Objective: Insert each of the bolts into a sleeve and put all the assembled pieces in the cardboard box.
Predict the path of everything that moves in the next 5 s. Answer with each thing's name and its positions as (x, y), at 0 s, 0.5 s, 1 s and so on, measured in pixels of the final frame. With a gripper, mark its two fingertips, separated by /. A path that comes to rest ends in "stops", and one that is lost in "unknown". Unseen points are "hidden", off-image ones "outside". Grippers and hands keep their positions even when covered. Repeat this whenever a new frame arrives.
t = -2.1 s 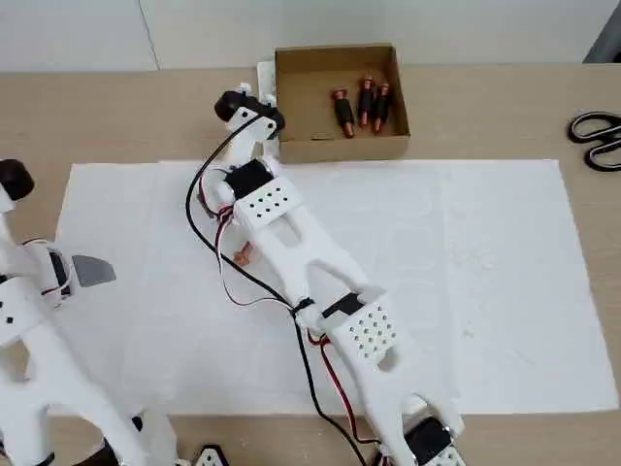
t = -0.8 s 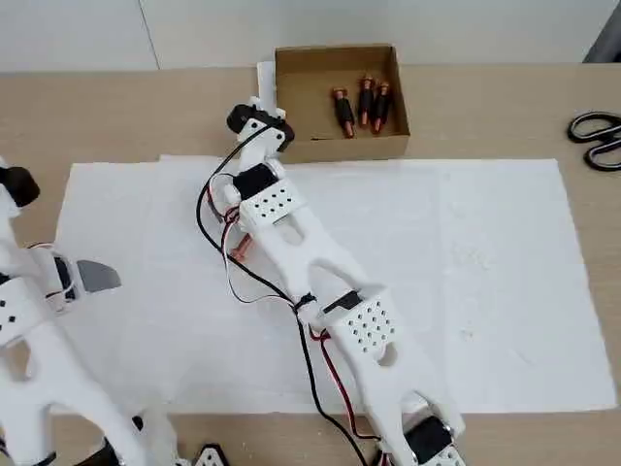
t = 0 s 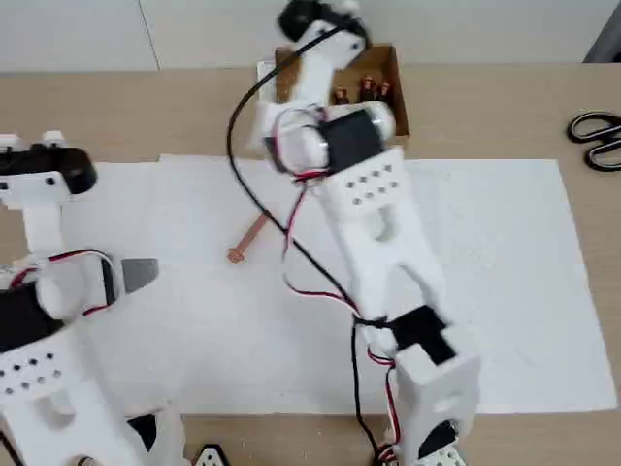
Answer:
black sleeve: hidden hidden hidden (394, 210) (379, 223) (370, 233) (371, 234) (365, 242) (365, 243) (367, 244) (368, 252)
left gripper: (158, 260)/(78, 272) (167, 256)/(85, 275) (163, 261)/(82, 275) (160, 266)/(78, 276) (145, 269)/(59, 284) (136, 267)/(48, 288) stops
right gripper: (278, 169)/(298, 161) (365, 183)/(386, 182) (372, 195)/(394, 193) (380, 208)/(402, 204) (367, 222)/(389, 218) (359, 230)/(380, 226) (359, 231)/(381, 227) (352, 240)/(375, 235) (350, 246)/(375, 239) (352, 244)/(377, 239) (350, 252)/(378, 246)

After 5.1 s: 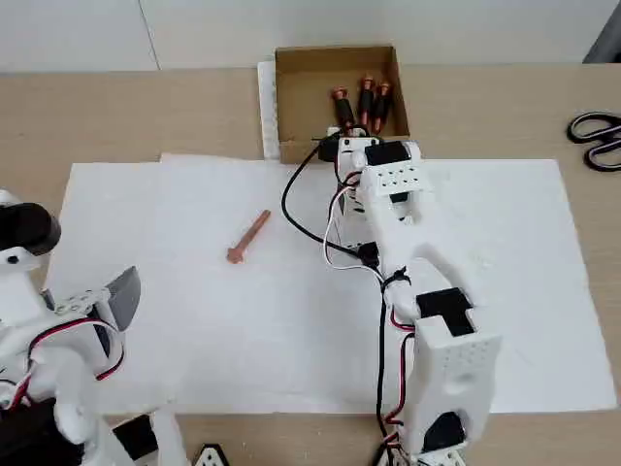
black sleeve: (368, 253) (367, 259) (364, 260) (363, 256) (357, 255) (352, 255) (357, 256) (367, 224) (389, 217) (407, 215) (414, 215)
left gripper: (135, 266)/(47, 288) (135, 266)/(47, 288) (135, 266)/(47, 288) (135, 266)/(47, 288) (135, 266)/(47, 288) (135, 266)/(47, 288) (135, 266)/(47, 288) (147, 260)/(61, 279) (195, 239)/(121, 238) (242, 244)/(185, 222) (259, 241)/(217, 216)
right gripper: (349, 253)/(378, 248) (347, 259)/(378, 254) (348, 266)/(375, 258) (347, 259)/(374, 252) (342, 256)/(367, 250) (338, 256)/(363, 250) (343, 255)/(368, 250) (354, 228)/(379, 221) (376, 219)/(401, 215) (395, 217)/(419, 213) (402, 216)/(427, 213)

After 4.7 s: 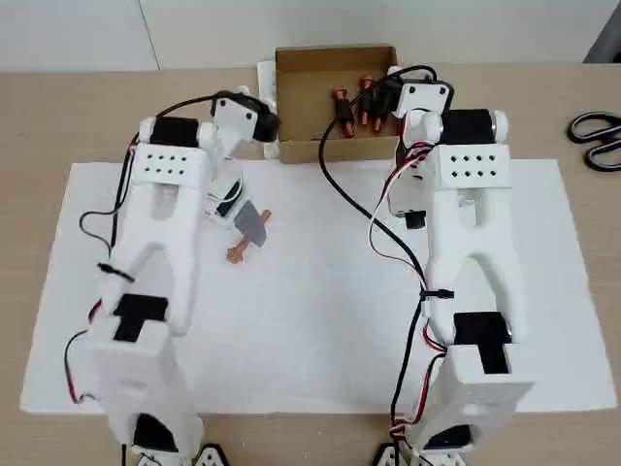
copper bolt: (249, 236) (249, 236) (242, 230) (245, 210) (248, 189) (246, 199) (245, 244) (254, 257) stops
left gripper: (261, 247)/(211, 216) (257, 237)/(221, 216) (245, 236)/(234, 225) (245, 218)/(236, 206) (245, 200)/(239, 187) (242, 209)/(240, 196) (238, 247)/(237, 224) (236, 242)/(227, 216) (240, 226)/(217, 221) (252, 238)/(216, 250) (261, 251)/(220, 272)

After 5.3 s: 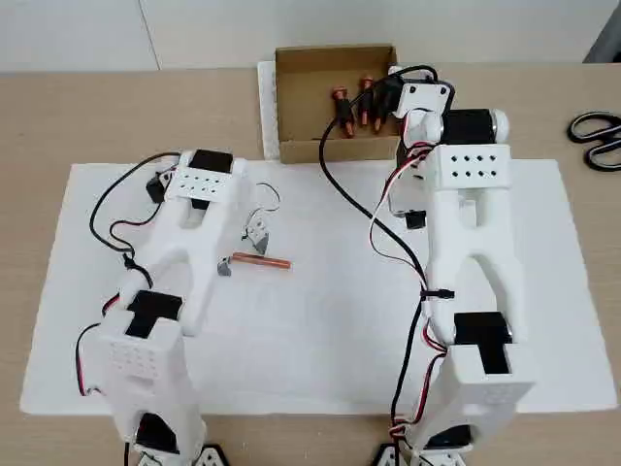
copper bolt: (256, 259) (242, 274) (235, 267) (229, 260) (229, 260) (230, 260) (231, 258) (235, 249) (239, 240) (235, 229) (218, 217)
white paper sheet: (317, 286) (303, 296) (303, 296) (303, 296) (303, 296) (303, 296) (303, 295) stops
left gripper: (262, 254)/(224, 275) (240, 266)/(228, 272) (239, 263)/(226, 262) (239, 259)/(224, 252) (244, 256)/(221, 246) (245, 261)/(222, 249) (246, 258)/(223, 248) (247, 249)/(229, 240) (249, 241)/(234, 233) (243, 230)/(231, 223) (226, 214)/(213, 209)

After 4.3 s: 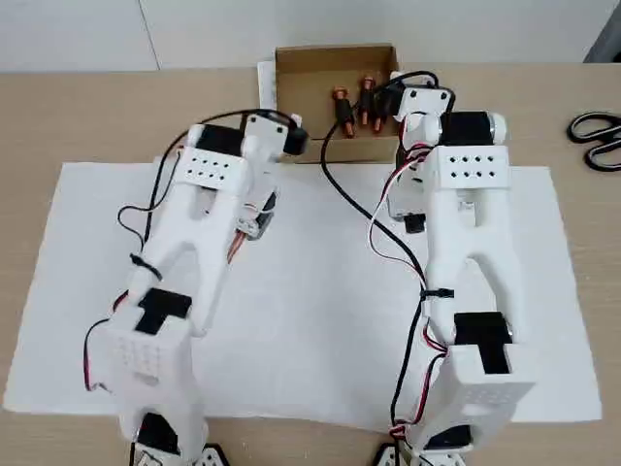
copper bolt: (242, 234) (224, 222) (207, 210) (209, 204) (231, 172) (258, 125) (195, 137) (255, 147) (323, 175) (337, 198) (339, 202)
black sleeve: (413, 218) (413, 212) (413, 206) (402, 228) (388, 236) (368, 233) (356, 241) (345, 246) (343, 252) stops
left gripper: (249, 236)/(238, 228) (233, 220)/(220, 214) (216, 205)/(202, 201) (217, 195)/(203, 194) (241, 157)/(226, 156) (274, 106)/(257, 104) (210, 122)/(180, 125) (267, 136)/(244, 135) (334, 162)/(315, 161) (347, 189)/(328, 187) (350, 194)/(331, 192)
right gripper: (401, 219)/(426, 217) (401, 215)/(426, 210) (401, 210)/(425, 203) (389, 227)/(413, 221) (373, 231)/(398, 226) (353, 225)/(377, 219) (340, 233)/(365, 227) (329, 240)/(355, 232) (328, 246)/(352, 240) stops

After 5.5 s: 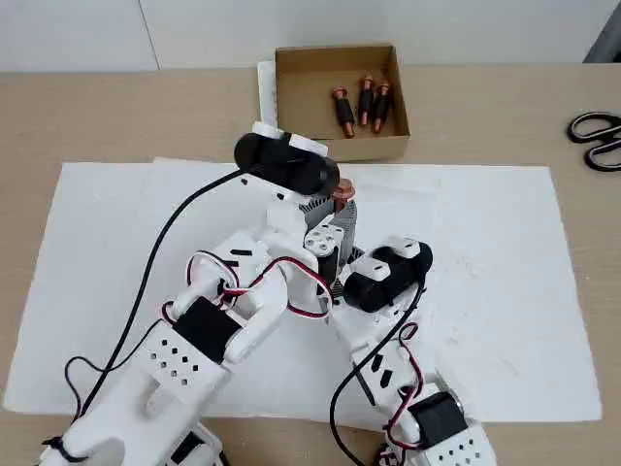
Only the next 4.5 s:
copper bolt: (341, 207) (338, 219) (336, 225) (338, 237) (338, 254) (365, 245) (391, 190) (375, 96) (351, 81) (328, 95)
black sleeve: (338, 258) (338, 258) (338, 258) (338, 258) (338, 258) (365, 250) (390, 196) (375, 100) (351, 81) (328, 95)
left gripper: (352, 200)/(333, 198) (348, 214)/(329, 209) (346, 218)/(327, 215) (348, 231)/(329, 226) (348, 265)/(310, 234) (231, 250)/(182, 239) (167, 257)/(114, 256) (155, 270)/(101, 270) (154, 273)/(100, 272) (150, 273)/(94, 274)
right gripper: (323, 252)/(348, 246) (323, 252)/(348, 246) (323, 252)/(348, 246) (323, 252)/(348, 246) (322, 251)/(348, 245) (348, 241)/(376, 236) (373, 182)/(401, 179) (361, 89)/(386, 87) (338, 73)/(361, 71) (317, 90)/(339, 86)

